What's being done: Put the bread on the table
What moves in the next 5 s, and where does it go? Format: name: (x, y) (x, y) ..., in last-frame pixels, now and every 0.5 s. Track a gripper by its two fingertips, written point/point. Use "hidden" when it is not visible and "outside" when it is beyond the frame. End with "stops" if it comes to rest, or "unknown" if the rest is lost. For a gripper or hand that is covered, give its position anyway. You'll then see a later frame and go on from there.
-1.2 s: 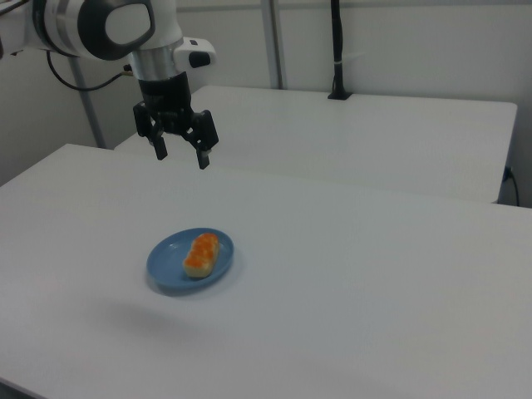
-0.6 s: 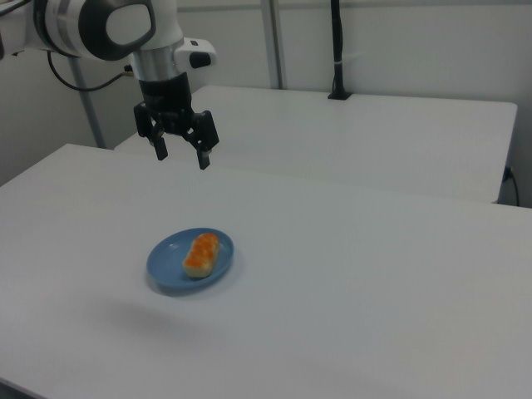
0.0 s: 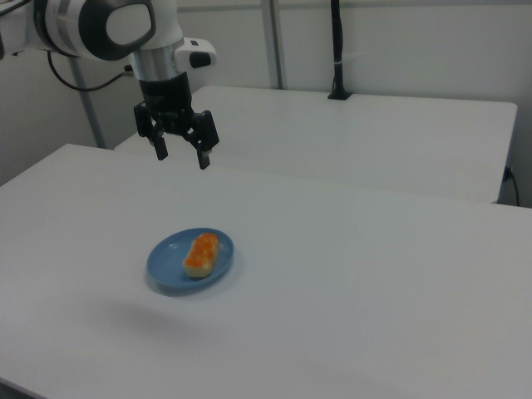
orange-topped bread roll: (201, 255) (201, 255) (201, 255) (201, 255) (201, 255) (201, 255) (201, 255) (201, 253) (202, 249) (220, 251) (261, 262)
gripper: (203, 166)/(165, 159) (204, 166)/(165, 158) (203, 165)/(165, 158) (205, 166)/(166, 159) (225, 178)/(187, 171) (223, 215)/(187, 207) (215, 233)/(181, 225) (213, 251)/(181, 242) (209, 262)/(190, 257) (224, 232)/(214, 230) (291, 237)/(279, 235)

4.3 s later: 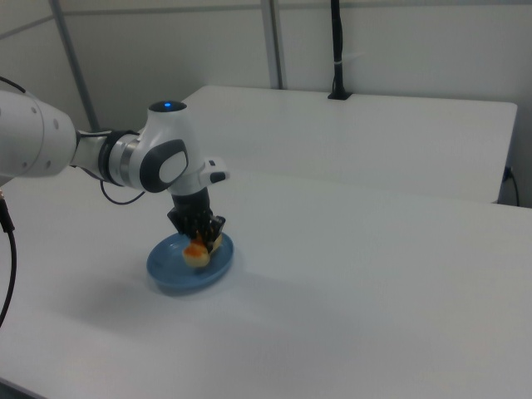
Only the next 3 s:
orange-topped bread roll: (202, 247) (244, 257) (285, 267) (315, 275) (320, 276) stops
gripper: (208, 252)/(198, 249) (266, 221)/(255, 220) (311, 267)/(299, 265) (334, 275)/(304, 271) (342, 260)/(302, 256) (302, 213)/(264, 202) (231, 173)/(201, 159)

